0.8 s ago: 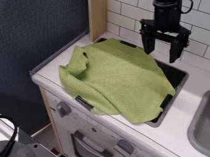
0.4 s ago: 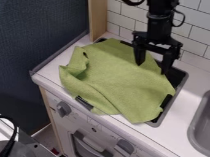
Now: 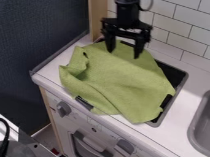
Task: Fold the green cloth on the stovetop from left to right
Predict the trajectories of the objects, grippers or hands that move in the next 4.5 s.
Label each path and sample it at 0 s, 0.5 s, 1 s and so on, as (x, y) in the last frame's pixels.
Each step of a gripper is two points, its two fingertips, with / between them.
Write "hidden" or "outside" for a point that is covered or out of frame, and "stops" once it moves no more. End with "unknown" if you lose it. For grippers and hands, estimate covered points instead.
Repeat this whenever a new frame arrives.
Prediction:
green cloth: (118, 80) (118, 80) (118, 80) (118, 80) (118, 80) (123, 81) (135, 80) (138, 81) stops
black robot gripper: (110, 52)/(136, 59) (72, 63)/(97, 65) (50, 70)/(72, 71) (55, 74)/(68, 74) (60, 78)/(64, 78) (85, 66)/(91, 67) (136, 57)/(142, 59) (152, 65)/(161, 67) (146, 60)/(165, 64) (142, 57)/(169, 62)

